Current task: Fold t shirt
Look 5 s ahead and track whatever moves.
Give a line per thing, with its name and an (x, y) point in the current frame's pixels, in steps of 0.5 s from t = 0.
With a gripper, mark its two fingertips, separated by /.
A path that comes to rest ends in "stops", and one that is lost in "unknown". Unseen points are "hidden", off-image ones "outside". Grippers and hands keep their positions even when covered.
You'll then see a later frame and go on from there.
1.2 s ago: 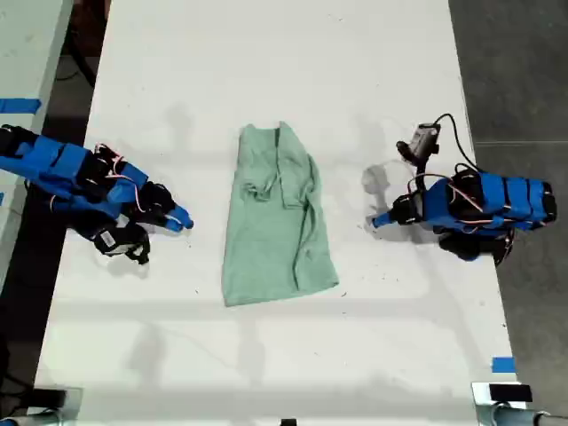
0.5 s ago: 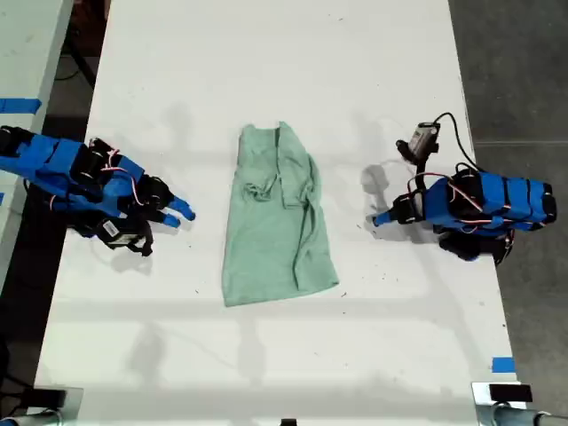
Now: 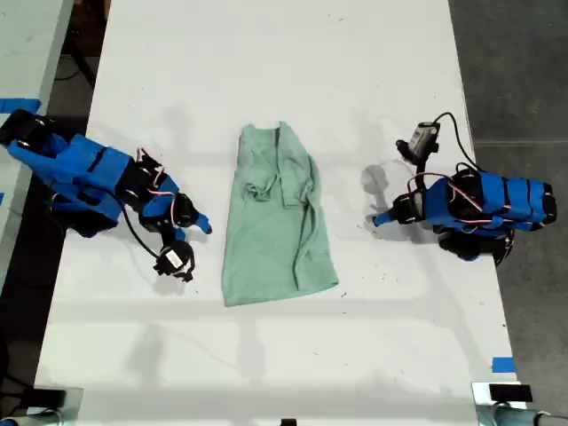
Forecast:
robot's left gripper: (187, 238)/(202, 234) (211, 260)/(228, 259) (227, 270)/(243, 271) (230, 268)/(230, 268) (248, 257)/(249, 257) (276, 249)/(286, 250) (268, 244)/(284, 246) (197, 191)/(197, 191) (191, 196)/(191, 196) (194, 184)/(195, 183) (191, 217)/(198, 215)

